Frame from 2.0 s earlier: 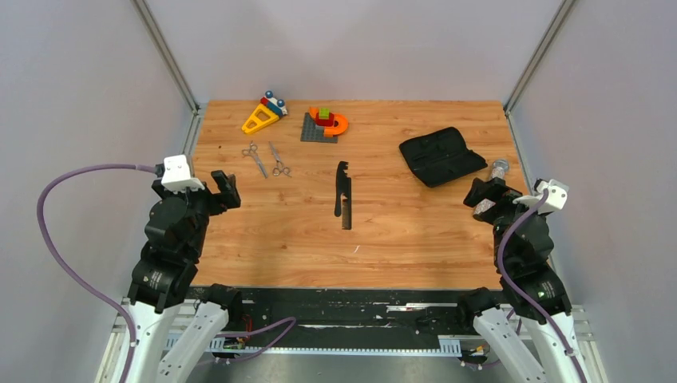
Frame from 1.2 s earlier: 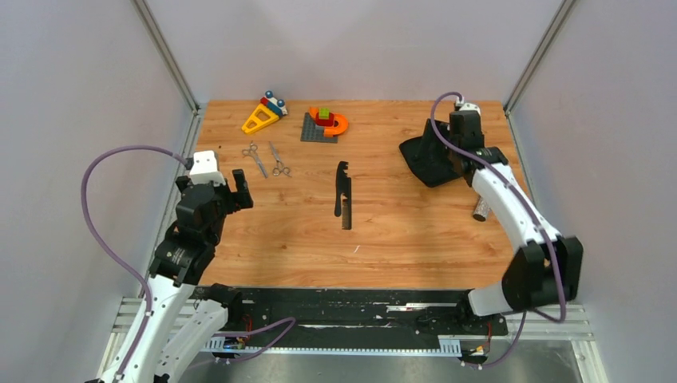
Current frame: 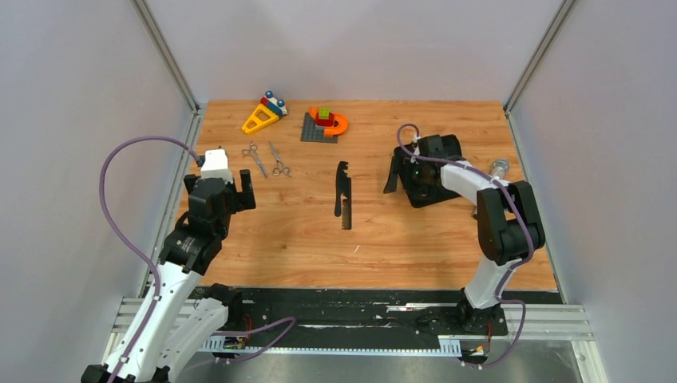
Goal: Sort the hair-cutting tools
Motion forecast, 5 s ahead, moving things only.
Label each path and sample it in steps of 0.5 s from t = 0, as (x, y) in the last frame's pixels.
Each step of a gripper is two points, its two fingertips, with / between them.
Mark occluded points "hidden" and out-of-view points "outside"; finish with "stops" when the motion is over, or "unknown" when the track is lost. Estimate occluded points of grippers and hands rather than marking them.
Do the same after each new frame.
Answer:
black open zip case: (432, 170) (401, 204) stops
black straight comb: (347, 203) (347, 203) (347, 203) (347, 203) (347, 209) (347, 232) (350, 255) (351, 256) (351, 256) (349, 253) (347, 251)
robot's left gripper: (212, 189)/(246, 185) (214, 188)/(248, 185) (218, 188)/(252, 186) (223, 190)/(256, 188) (218, 193)/(251, 190) (218, 193)/(251, 190) (219, 193)/(252, 190) (219, 193)/(252, 190) (221, 193)/(254, 190) (222, 193)/(255, 190) (227, 193)/(260, 191)
robot's right gripper: (385, 192)/(410, 197) (350, 226)/(376, 231) (346, 189)/(373, 193) (342, 203)/(367, 203) (337, 215)/(349, 213) (344, 221)/(348, 220) (352, 266)/(360, 262) (341, 252)/(359, 246) (344, 245)/(360, 241) (340, 242)/(351, 240) (341, 237)/(349, 235)

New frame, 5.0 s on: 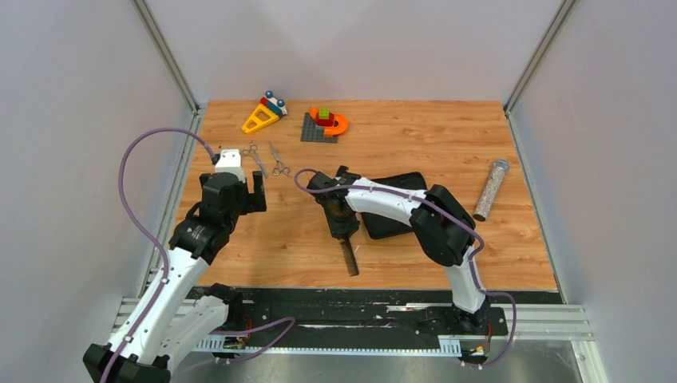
black straight comb: (347, 251) (345, 231) (349, 205) (351, 195) (348, 189) (335, 164) (348, 165) (355, 166) (382, 170) (410, 174) (423, 189)
robot's left gripper: (227, 193)/(260, 191) (243, 189)/(274, 191) (293, 198)/(317, 207) (330, 205)/(347, 215) (348, 206)/(348, 206) (324, 187)/(324, 187) (327, 181)/(327, 181) (331, 179)/(331, 179) (333, 179)/(334, 181) (325, 177)/(345, 196) (332, 200)/(355, 208)
robot's right gripper: (341, 236)/(349, 234) (339, 212)/(347, 211) (347, 185)/(356, 185) (350, 176)/(359, 177) (351, 172)/(366, 175) (382, 151)/(412, 162) (380, 143)/(399, 158) (371, 148)/(382, 160) (379, 159)/(380, 160) (422, 162)/(423, 163) (451, 175)/(452, 176)

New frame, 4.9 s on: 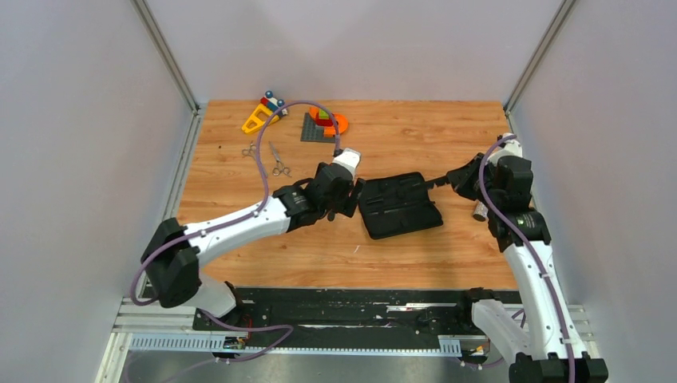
black open zip case: (399, 205) (399, 205) (399, 205) (398, 208) (388, 212) (384, 214) stops
black straight comb: (423, 186) (422, 198) (422, 202) (424, 208) (416, 220) (405, 230) (402, 232) (397, 232) (393, 231) (390, 230) (386, 229)
robot's left gripper: (331, 191)/(355, 201) (344, 223)/(366, 227) (355, 223)/(375, 224) (359, 223)/(364, 224) (348, 214)/(351, 214) (342, 213)/(344, 213) (341, 219)/(343, 219) stops
robot's right gripper: (449, 173)/(450, 174) (450, 187)/(451, 188) (447, 189)/(448, 189) (441, 194)/(442, 194) (434, 208)/(435, 209) (424, 224)/(425, 225) (427, 230)/(428, 230) (418, 232)/(419, 233) (410, 238)/(419, 248) (409, 238)/(424, 251) (390, 241)/(409, 249)

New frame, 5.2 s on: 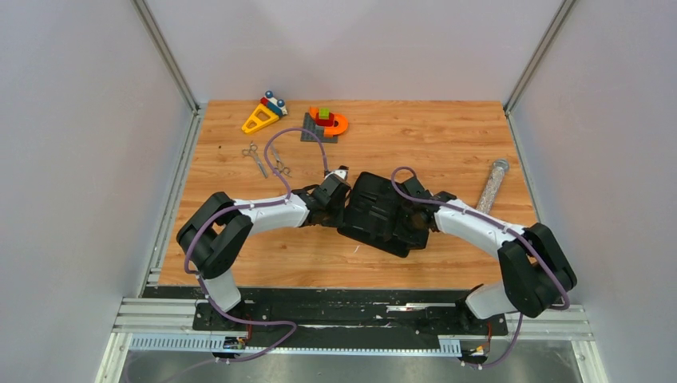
black comb with handle: (337, 193) (337, 193) (337, 193) (337, 193) (337, 193) (332, 197) (323, 212) (312, 230) (307, 238) (306, 238) (308, 230)
robot's left gripper: (340, 224)/(342, 224) (341, 224)/(342, 224) (340, 224)/(342, 224) (312, 218)/(336, 220) (319, 196)/(337, 199) (329, 198)/(336, 199) (310, 231)/(312, 232) (300, 227)/(320, 232) (304, 224)/(321, 229) (307, 225)/(316, 227) (307, 219)/(317, 222)
robot's right gripper: (385, 240)/(405, 247) (389, 237)/(411, 244) (385, 229)/(408, 237) (387, 220)/(412, 227) (395, 211)/(425, 218) (403, 205)/(434, 213) (400, 206)/(430, 215) (397, 208)/(426, 219) (400, 207)/(428, 218) (400, 209)/(428, 219) (394, 210)/(422, 218)

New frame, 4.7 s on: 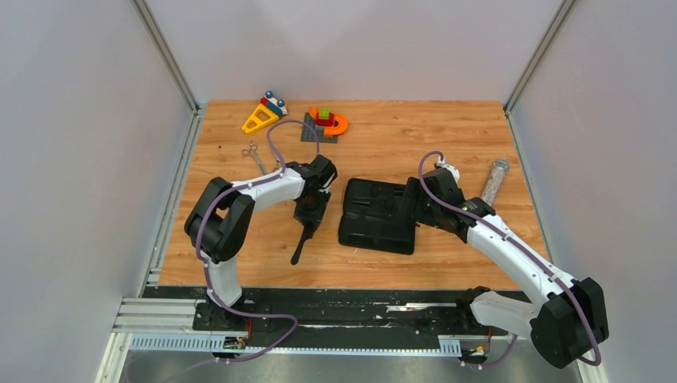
black comb with handle: (306, 238) (309, 225) (316, 209) (323, 194) (326, 189) (326, 181) (327, 169) (328, 159) (332, 163) (334, 168) (337, 171)
robot's left gripper: (307, 225)/(316, 227) (308, 211)/(318, 213) (312, 193)/(322, 194) (321, 183)/(330, 186) (325, 179)/(333, 184) (322, 168)/(331, 172) (323, 155)/(332, 155) (320, 146)/(329, 146) (281, 149)/(306, 141) (293, 154)/(314, 142) (302, 158)/(308, 155)
robot's right gripper: (398, 210)/(427, 219) (388, 206)/(415, 214) (373, 199)/(396, 204) (363, 176)/(384, 176) (338, 151)/(358, 150) (340, 173)/(356, 172) (323, 196)/(338, 185) (331, 184)/(332, 184) (357, 173)/(358, 172) (364, 172)/(365, 171) (366, 170)/(367, 169)

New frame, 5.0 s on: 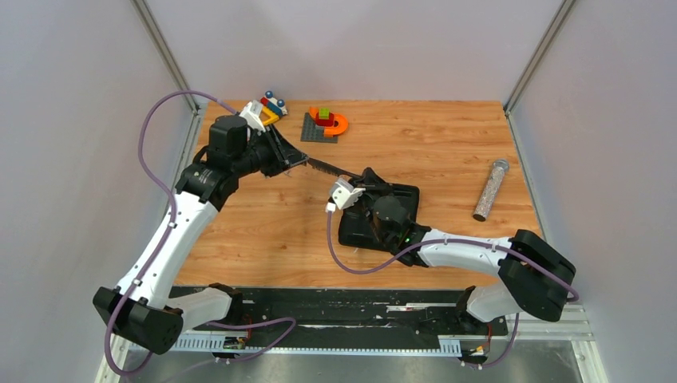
black comb with handle: (337, 171) (323, 183) (324, 198) (333, 200) (339, 204) (344, 214) (350, 218) (357, 219) (363, 221) stops
robot's left gripper: (302, 159)/(307, 156) (294, 166)/(294, 166) (299, 188)/(299, 188) (308, 188)/(308, 188) (315, 191)/(315, 191) (318, 202)/(318, 202) (321, 207)/(321, 207) (331, 209)/(331, 209) (337, 219)/(345, 219) (315, 215)/(337, 216) (323, 213)/(337, 214)
robot's right gripper: (366, 170)/(367, 169) (360, 200)/(373, 182) (382, 206)/(404, 199) (406, 214)/(421, 219) (409, 228)/(415, 231) (410, 230)/(410, 230) stops

